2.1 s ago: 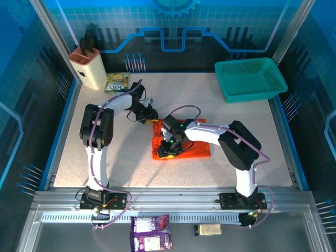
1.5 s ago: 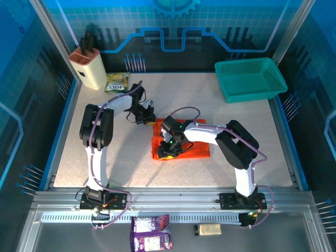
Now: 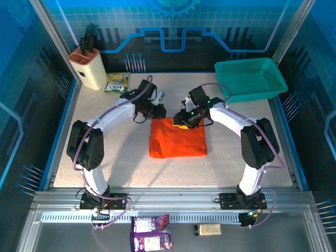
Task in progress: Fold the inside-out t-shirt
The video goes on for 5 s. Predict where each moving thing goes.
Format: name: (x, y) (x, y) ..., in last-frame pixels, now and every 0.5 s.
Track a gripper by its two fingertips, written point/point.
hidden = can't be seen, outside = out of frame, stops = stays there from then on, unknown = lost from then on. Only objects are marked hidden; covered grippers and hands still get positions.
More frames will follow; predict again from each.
orange t-shirt: (178, 138) (177, 138) (176, 138) (176, 138) (176, 138) (176, 138) (176, 138) (176, 138) (176, 138) (180, 137) (185, 137)
robot's left gripper: (163, 116)/(165, 116) (159, 152)/(159, 152) (161, 142)/(163, 142) (179, 131)/(181, 131) (176, 140)/(177, 140) (176, 141)/(177, 141) (176, 141)/(177, 141) (176, 141)/(177, 141) (175, 140)/(177, 140) (154, 132)/(156, 132) (152, 142)/(152, 142)
robot's right gripper: (174, 125)/(179, 127) (174, 121)/(178, 123) (178, 116)/(182, 118) (196, 118)/(201, 121) (200, 121)/(206, 124) (204, 135)/(209, 136) (202, 137)/(206, 139) (201, 139)/(204, 140) (203, 138)/(203, 138) (206, 135)/(206, 135) (212, 134)/(212, 134)

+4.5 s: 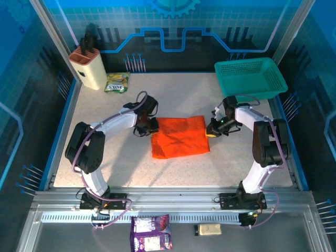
robot's left gripper: (153, 133)/(155, 132) (152, 142)/(152, 142) (159, 143)/(159, 143) (161, 143)/(161, 143) (161, 143)/(161, 143) (157, 143)/(158, 143) (162, 136)/(163, 136) (164, 158)/(165, 158) (168, 146)/(169, 146) (158, 144)/(158, 143) (163, 129)/(164, 129)
robot's right gripper: (206, 135)/(206, 135) (212, 134)/(212, 134) (205, 129)/(205, 129) (177, 131)/(177, 131) (161, 137)/(161, 137) (161, 137)/(163, 138) (171, 133)/(173, 133) (180, 151)/(182, 152) (174, 140)/(176, 140) (181, 138)/(182, 139) (177, 127)/(178, 128)

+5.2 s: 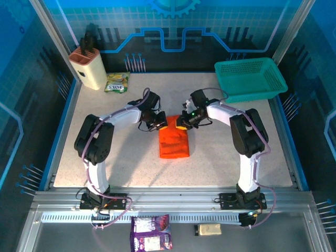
orange t-shirt: (174, 137) (173, 137) (173, 136) (173, 139) (167, 155) (166, 159) (166, 159) (166, 159) (168, 156) (176, 160) (183, 156)
robot's left gripper: (166, 127)/(166, 127) (164, 128)/(164, 128) (165, 117)/(165, 117) (166, 117)/(167, 116) (162, 109)/(165, 108) (159, 143)/(162, 142) (154, 154)/(157, 153) (149, 170)/(150, 170) (145, 171)/(145, 171) (148, 166)/(148, 166) (159, 141)/(160, 140)
robot's right gripper: (176, 127)/(178, 128) (179, 129)/(180, 129) (177, 117)/(179, 118) (183, 125)/(184, 125) (180, 147)/(181, 148) (169, 129)/(170, 129) (166, 136)/(167, 136) (164, 135)/(165, 135) (168, 143)/(169, 143) (184, 150)/(185, 151) (187, 144)/(188, 145)

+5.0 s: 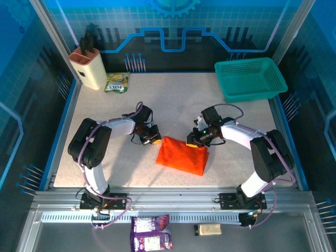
robot's left gripper: (159, 141)/(160, 140) (172, 128)/(173, 128) (170, 139)/(171, 138) (156, 139)/(157, 139) (152, 135)/(154, 134) (152, 137)/(154, 136) (153, 136)/(155, 135) (160, 140)/(161, 140) (159, 142)/(161, 142) (162, 140)/(163, 140) (165, 141)/(166, 141)
robot's right gripper: (187, 144)/(188, 145) (197, 145)/(199, 146) (198, 150)/(203, 152) (182, 141)/(186, 142) (188, 140)/(192, 140) (194, 141)/(196, 141) (198, 143)/(198, 143) (199, 145)/(200, 145) (198, 151)/(205, 153) (198, 155)/(203, 157) (199, 155)/(199, 155)

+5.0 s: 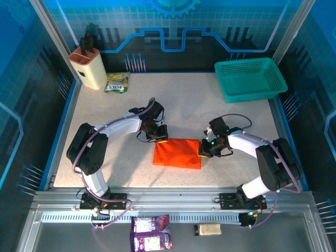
orange t-shirt: (177, 153) (175, 152) (175, 152) (175, 151) (176, 152) (176, 152) (177, 151) (181, 150) (199, 141) (223, 132) (228, 130)
robot's left gripper: (165, 141)/(166, 141) (166, 147)/(167, 147) (175, 142)/(176, 142) (183, 156)/(183, 156) (183, 156)/(183, 156) (183, 156)/(183, 156) (182, 155)/(183, 154) (161, 147)/(161, 147) (159, 148)/(161, 148) (157, 144)/(159, 144) (152, 143)/(154, 143)
robot's right gripper: (199, 155)/(199, 155) (197, 151)/(197, 151) (196, 149)/(196, 149) (194, 149)/(194, 149) (193, 150)/(199, 152) (192, 151)/(197, 154) (195, 153)/(195, 153) (199, 151)/(199, 151) (205, 140)/(205, 140) (239, 121)/(239, 121) (223, 127)/(223, 127)

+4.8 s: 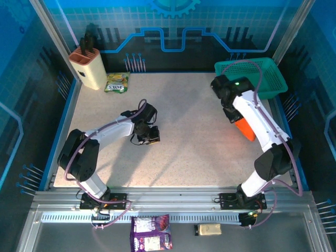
orange t-shirt: (243, 126) (206, 137) (180, 144) (175, 143) (173, 144) (170, 145) (170, 145) (170, 145) (169, 144) (169, 140) (167, 138)
robot's left gripper: (155, 142)/(157, 141) (148, 147)/(150, 146) (146, 145)/(148, 144) (159, 140)/(161, 139) (158, 158)/(159, 158) (151, 138)/(155, 136) (145, 135)/(151, 132) (146, 136)/(151, 134) (149, 132)/(149, 132) (149, 127)/(149, 127) (146, 125)/(149, 124)
robot's right gripper: (244, 115)/(244, 115) (184, 151)/(184, 151) (154, 149)/(158, 149) (170, 126)/(175, 127) (181, 134)/(184, 135) (185, 123)/(189, 125) (192, 133)/(198, 134) (188, 133)/(193, 134) (190, 133)/(190, 133) (190, 129)/(190, 129) (189, 129)/(191, 129)

